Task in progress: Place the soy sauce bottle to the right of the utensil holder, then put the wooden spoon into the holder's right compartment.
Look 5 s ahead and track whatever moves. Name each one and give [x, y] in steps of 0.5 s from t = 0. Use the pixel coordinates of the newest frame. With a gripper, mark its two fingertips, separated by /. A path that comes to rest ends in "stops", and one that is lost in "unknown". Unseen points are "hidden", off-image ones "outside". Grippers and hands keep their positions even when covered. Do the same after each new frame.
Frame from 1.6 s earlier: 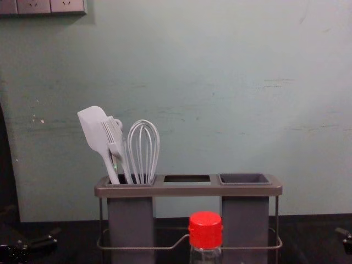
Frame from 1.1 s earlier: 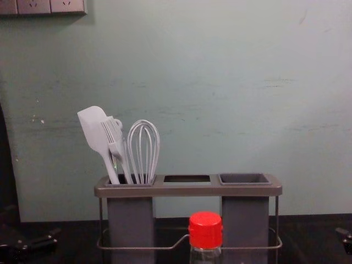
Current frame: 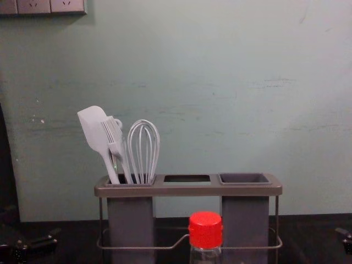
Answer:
robot's right gripper: [341, 235]/outside [344, 211]/outside outside [345, 207]/outside [283, 236]/[309, 207] [218, 257]/[245, 222] [175, 256]/[206, 220] [163, 248]/[196, 216] [165, 244]/[193, 217] [174, 236]/[187, 224] [174, 232]/[187, 220]

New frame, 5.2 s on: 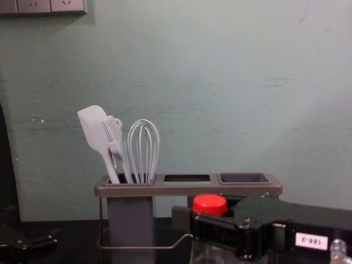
soy sauce bottle with red cap: [210, 231] [279, 221] hidden hidden [340, 217] [338, 217] [336, 217] [334, 218] [332, 220] stops
robot's right gripper: [176, 217]/[189, 206] [246, 194]/[257, 183] outside outside [325, 174]/[335, 168] [318, 173]/[329, 168] [315, 175]/[326, 169] [310, 176]/[321, 171] [309, 179]/[320, 174] [304, 180]/[323, 171] [301, 183]/[329, 169]

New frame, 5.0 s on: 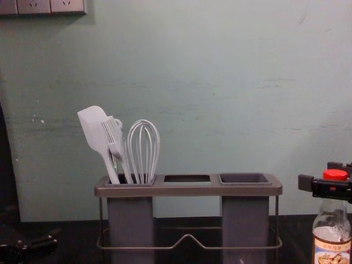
robot's right gripper: [301, 183]/[329, 169] [308, 151]/[338, 133] [306, 110]/[335, 93] [272, 113]/[300, 101] [208, 228]/[247, 206] outside outside outside outside outside outside

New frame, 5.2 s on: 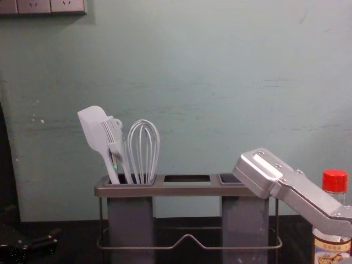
wooden spoon: hidden hidden hidden hidden [230, 250] [242, 209] [258, 157] [251, 112] [233, 90] [221, 98] [215, 109]
robot's right gripper: outside outside outside outside outside/[245, 263] [199, 212]/[234, 180] [198, 126]/[234, 104] [186, 57]/[224, 38] [187, 44]/[224, 29] [176, 63]/[210, 48] [174, 77]/[206, 63]

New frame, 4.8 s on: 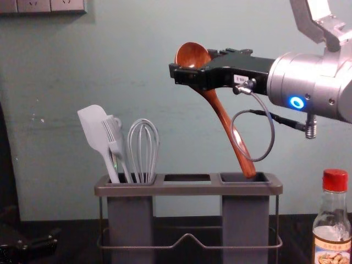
wooden spoon: [215, 103] [215, 118] [217, 125] [225, 125] [229, 141] [233, 156] [234, 167] [228, 175] [225, 174] stops
robot's right gripper: [173, 70]/[206, 56] [174, 84]/[206, 69] [177, 92]/[210, 77] [193, 92]/[227, 77] [201, 110]/[234, 96] [208, 131]/[240, 116] [209, 136]/[242, 122] [207, 137]/[245, 121] [207, 131]/[246, 113] [212, 116]/[254, 97] [230, 125]/[276, 102]

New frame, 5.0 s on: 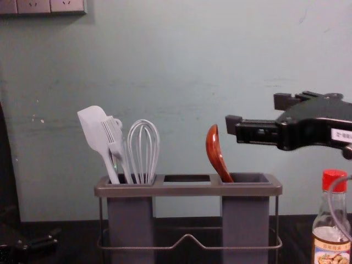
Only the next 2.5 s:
robot's right gripper: [230, 125]/[276, 102] [262, 161]/[313, 131] [300, 218]/outside [303, 261]/outside outside outside

